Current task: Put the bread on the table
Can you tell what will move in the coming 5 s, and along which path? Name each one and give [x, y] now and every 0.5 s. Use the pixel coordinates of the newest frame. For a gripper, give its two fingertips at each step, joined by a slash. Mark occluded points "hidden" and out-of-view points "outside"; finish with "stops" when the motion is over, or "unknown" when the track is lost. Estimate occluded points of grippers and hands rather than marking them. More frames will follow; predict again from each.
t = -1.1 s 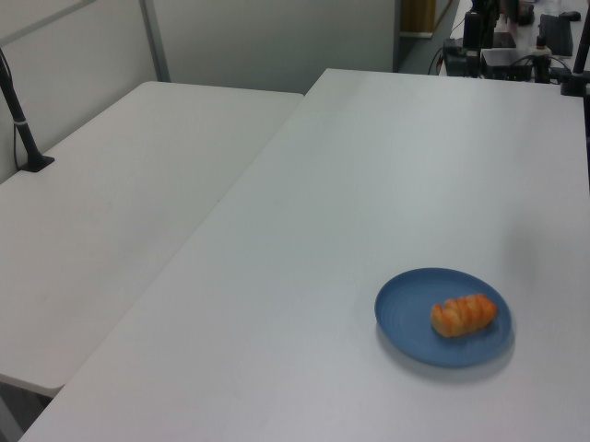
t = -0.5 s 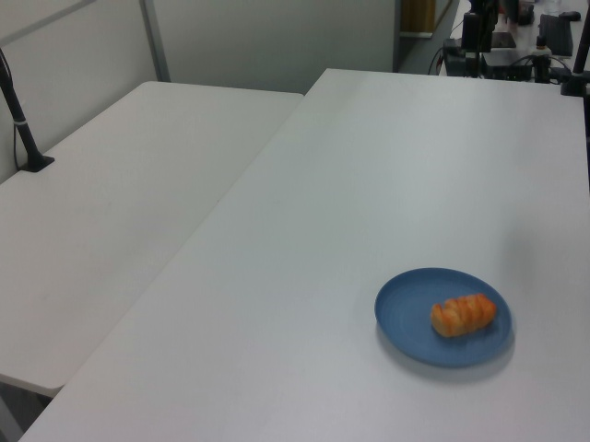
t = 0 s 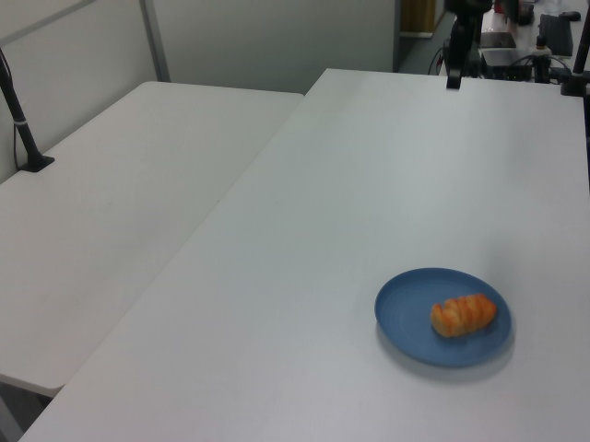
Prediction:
golden bread roll: [463, 316] [463, 316] [463, 316] [463, 316] [463, 316] [464, 317] [464, 297] [465, 243] [459, 208] [455, 198] [458, 226]
gripper: [460, 70]/[453, 87] [445, 165]/[453, 192] [454, 243]/[468, 275] [459, 284]/[478, 317] [457, 300]/[474, 330] [461, 313]/[465, 321] [462, 295]/[465, 301] [464, 241]/[466, 247] [457, 200]/[456, 205] [458, 193]/[456, 198] [459, 224]/[457, 231]

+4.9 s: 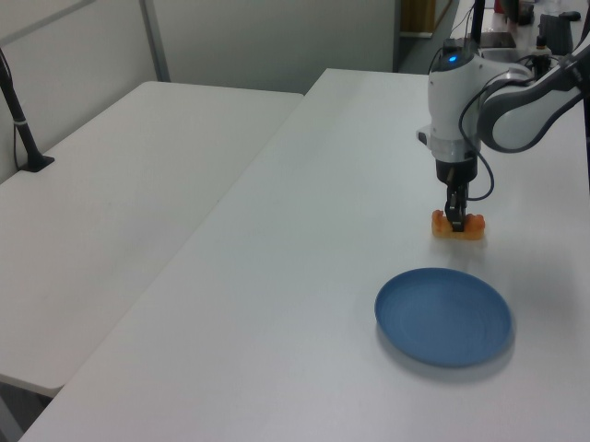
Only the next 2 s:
gripper: [460, 223]/[458, 229] [461, 211]/[455, 234] [461, 203]/[453, 229] [449, 154]/[439, 179] [459, 76]/[446, 98]

